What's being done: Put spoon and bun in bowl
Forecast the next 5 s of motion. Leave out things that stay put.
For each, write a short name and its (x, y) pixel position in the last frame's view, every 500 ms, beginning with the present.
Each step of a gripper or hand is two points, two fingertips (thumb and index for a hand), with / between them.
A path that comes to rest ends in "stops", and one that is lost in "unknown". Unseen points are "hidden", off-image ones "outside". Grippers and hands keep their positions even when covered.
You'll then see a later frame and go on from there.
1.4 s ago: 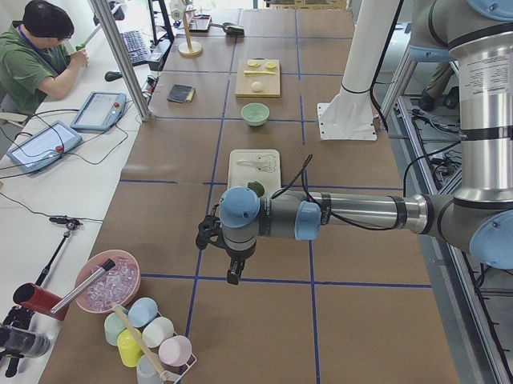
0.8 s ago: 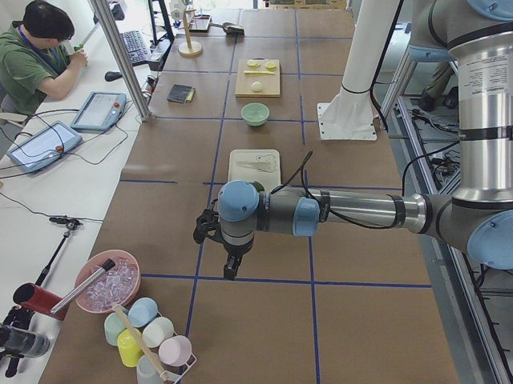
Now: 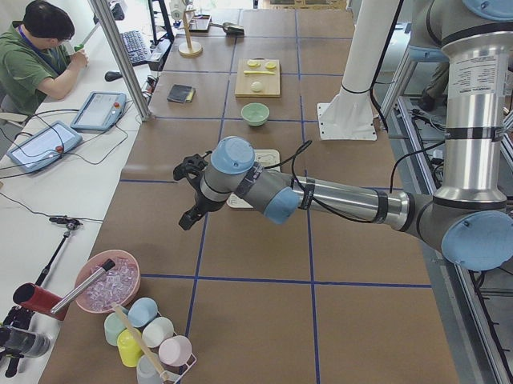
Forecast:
white spoon: hidden hidden (256, 164) (256, 164) (256, 164) (256, 164) (256, 164) (256, 164) (254, 157) (251, 143) (249, 129)
robot's left gripper: (186, 224)/(209, 207) (189, 185)/(209, 169) (214, 160)/(229, 144) (231, 166)/(240, 150) (244, 166)/(250, 151) (246, 170)/(251, 156) (249, 171)/(254, 158) (250, 169)/(253, 161) (250, 166)/(251, 162) (251, 157)/(252, 154) (246, 133)/(245, 130)

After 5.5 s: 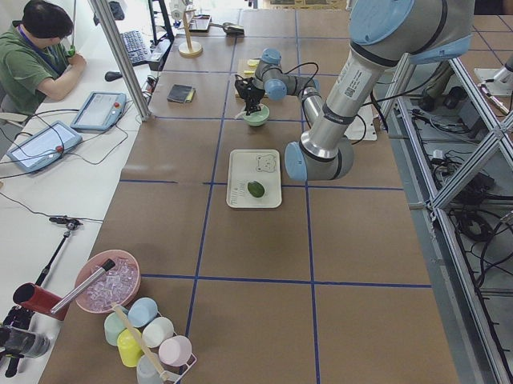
person's hand: (77, 54)/(83, 57) (77, 54)/(83, 57) (77, 54)/(83, 57) (77, 54)/(83, 57) (77, 54)/(83, 57) (79, 54)/(86, 58) (80, 55)/(89, 60) (82, 56)/(91, 60) stops
robot's left gripper: (248, 116)/(247, 113) (251, 119)/(248, 109) (245, 126)/(248, 112) (206, 152)/(221, 142) (188, 225)/(207, 207) (223, 282)/(235, 254) (238, 298)/(247, 267) (237, 297)/(246, 267) (236, 296)/(245, 266) stops
robot's right gripper: (251, 9)/(248, 4) (251, 9)/(248, 4) (251, 8)/(247, 3) (251, 9)/(247, 4) (249, 11)/(243, 6) (245, 30)/(240, 25) (247, 67)/(243, 59) (255, 81)/(250, 73) (257, 88)/(253, 81) (256, 87)/(255, 85) (254, 90)/(253, 89)

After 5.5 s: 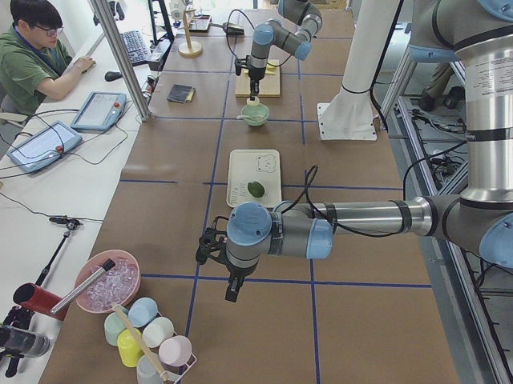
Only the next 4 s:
round white bun: (253, 101) (255, 114) stops
robot's left gripper: (233, 293)/(243, 263) (233, 293)/(243, 263) (235, 295)/(245, 265) (244, 300)/(252, 269) (246, 298)/(255, 268) (245, 295)/(253, 266) (246, 291)/(253, 262) (244, 287)/(250, 258) (243, 287)/(250, 258)
robot's right gripper: (251, 101)/(251, 100) (254, 108)/(253, 98) (237, 80)/(235, 70) (229, 42)/(224, 34) (235, 15)/(230, 8) (254, 5)/outside (263, 6)/outside stops

